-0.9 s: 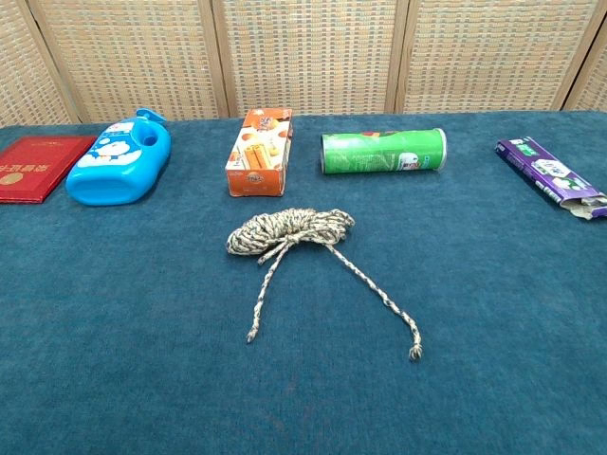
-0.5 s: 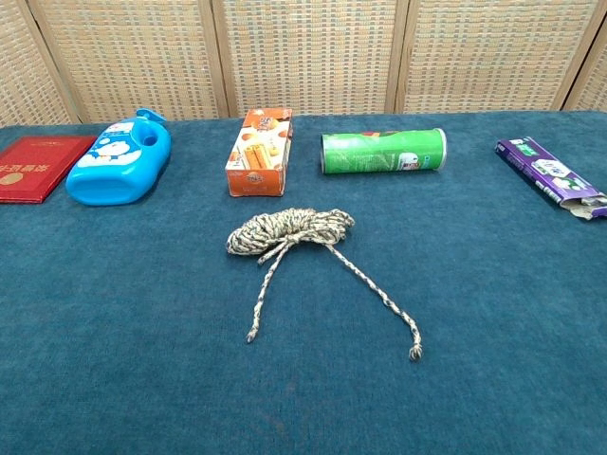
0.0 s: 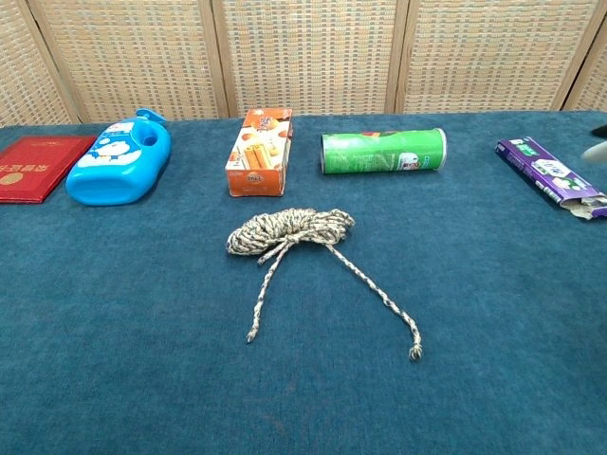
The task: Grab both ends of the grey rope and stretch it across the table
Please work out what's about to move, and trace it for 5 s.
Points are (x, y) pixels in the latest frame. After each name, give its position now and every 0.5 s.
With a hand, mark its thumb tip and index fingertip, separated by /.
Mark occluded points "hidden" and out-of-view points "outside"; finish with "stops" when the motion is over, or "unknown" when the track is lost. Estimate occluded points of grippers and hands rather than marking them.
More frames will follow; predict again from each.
left robot hand: outside outside outside outside outside outside outside outside (92, 258)/(134, 203) (192, 282)/(226, 248) (227, 305)/(250, 288)
right robot hand: (605, 227)/(584, 157) (508, 317)/(442, 270) (457, 343)/(415, 318) (433, 355)/(406, 337) (426, 357)/(407, 345) (418, 356)/(405, 347) (405, 353)/(398, 347) (434, 304)/(429, 299) (451, 287)/(445, 282) (449, 284)/(443, 279) (446, 283)/(441, 277)

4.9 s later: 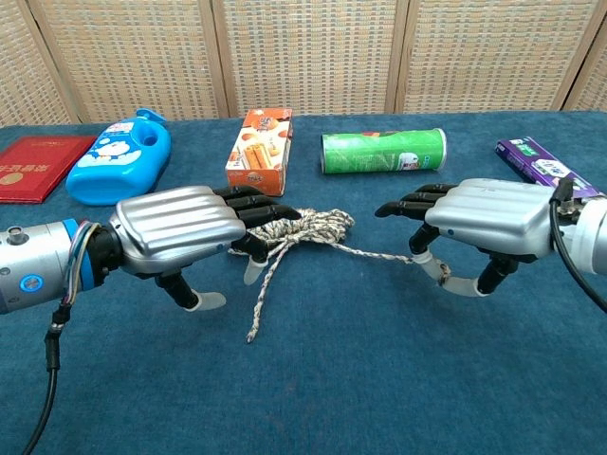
left robot hand: (223, 300)/(249, 281) (239, 319)/(256, 310) (243, 331)/(256, 322) (252, 334)/(266, 326) (256, 336)/(264, 331) (258, 337)/(263, 333) (255, 329)/(258, 323) (186, 271)/(190, 264) (111, 221)/(115, 215) (55, 201)/(58, 195) (40, 200)/(46, 193)
right robot hand: (446, 282)/(441, 277) (447, 284)/(442, 279) (449, 286)/(444, 280) (449, 290)/(445, 284) (452, 293)/(447, 286) (453, 293)/(449, 287) (452, 288)/(448, 283) (476, 269)/(472, 263) (520, 253)/(515, 247) (579, 242)/(572, 236) (605, 238)/(591, 226)

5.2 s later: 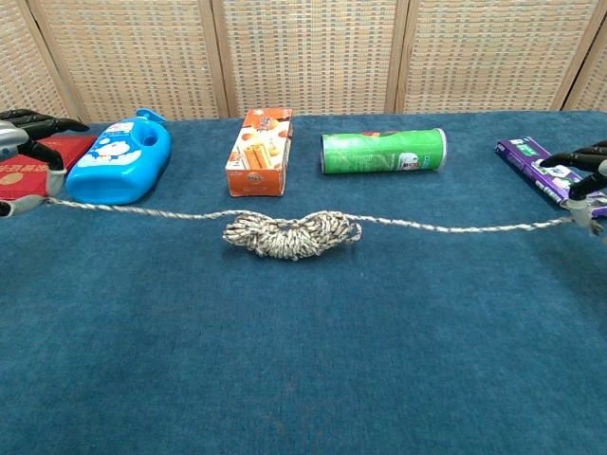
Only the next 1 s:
left robot hand: (42, 199)/(52, 192) (3, 68)/(9, 14) outside
right robot hand: (605, 239)/(584, 223) (605, 156)/(587, 95) outside

